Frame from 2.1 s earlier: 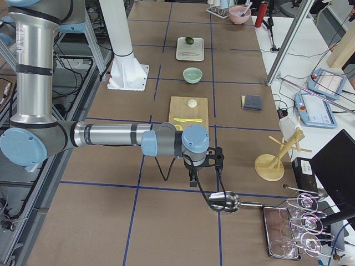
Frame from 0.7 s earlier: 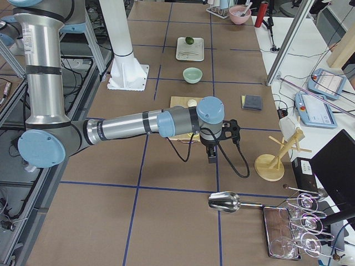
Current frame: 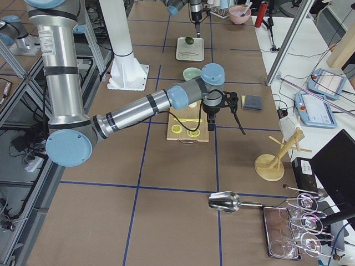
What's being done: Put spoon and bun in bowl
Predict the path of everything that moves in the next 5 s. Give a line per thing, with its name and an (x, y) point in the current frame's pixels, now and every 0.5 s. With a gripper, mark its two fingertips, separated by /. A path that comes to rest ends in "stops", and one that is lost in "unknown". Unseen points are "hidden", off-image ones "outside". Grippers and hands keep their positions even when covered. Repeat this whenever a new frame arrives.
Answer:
white spoon: (189, 54) (189, 54) (189, 54) (189, 54) (189, 53) (190, 52) (193, 52) (199, 52) (201, 53) (203, 56) (203, 58)
robot's left gripper: (197, 33)/(198, 37) (194, 46)/(195, 51) (192, 51)/(192, 56) (190, 52)/(191, 56) (190, 53)/(191, 56) (190, 54)/(190, 54) (195, 49)/(195, 49) (200, 52)/(201, 52) (203, 55)/(204, 56) (204, 57)/(204, 58) (204, 58)/(205, 58)
robot's right gripper: (210, 114)/(211, 130) (211, 101)/(211, 116) (211, 95)/(211, 110) (209, 92)/(209, 107) (209, 91)/(208, 106) (207, 92)/(207, 106) (203, 93)/(203, 106) (198, 93)/(198, 105) (195, 95)/(195, 106) (193, 99)/(192, 109) (192, 98)/(192, 107)

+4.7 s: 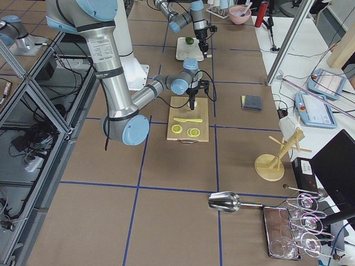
white round bun: (192, 103) (192, 102) (193, 101) (195, 99) (197, 96) (199, 91) (200, 78) (198, 72) (195, 70) (192, 71) (189, 74)
white spoon: (203, 57) (203, 59) (204, 61) hidden hidden hidden (199, 74) stops
robot's left gripper: (204, 58)/(205, 58) (204, 59)/(205, 59) (205, 64)/(205, 64) (203, 68)/(204, 68) (200, 69)/(201, 69) (196, 64)/(200, 64) (200, 50)/(202, 54) (207, 35)/(208, 40) (216, 20)/(216, 27) (220, 7)/(219, 15) outside/(218, 4)
robot's right gripper: (192, 99)/(192, 109) (192, 99)/(192, 106) (193, 100)/(193, 102) (196, 97)/(196, 99) (197, 95)/(197, 97) (199, 91)/(199, 92) (200, 77)/(201, 79) (199, 70)/(199, 71) (194, 67)/(194, 69) (194, 61)/(194, 70) (194, 59)/(194, 69)

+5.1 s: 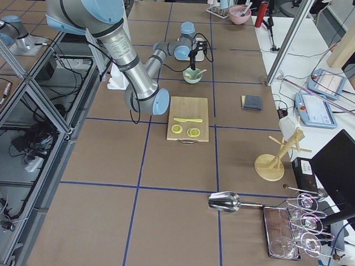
robot's left gripper: outside/(217, 2) outside outside/(202, 0) outside outside outside stops
robot's right gripper: (194, 59)/(194, 70) (194, 59)/(194, 70) (197, 68)/(197, 78) (207, 82)/(208, 94) (213, 109)/(217, 122) (210, 142)/(215, 159) (201, 163)/(206, 182) (195, 175)/(201, 194) (195, 171)/(198, 190) stops

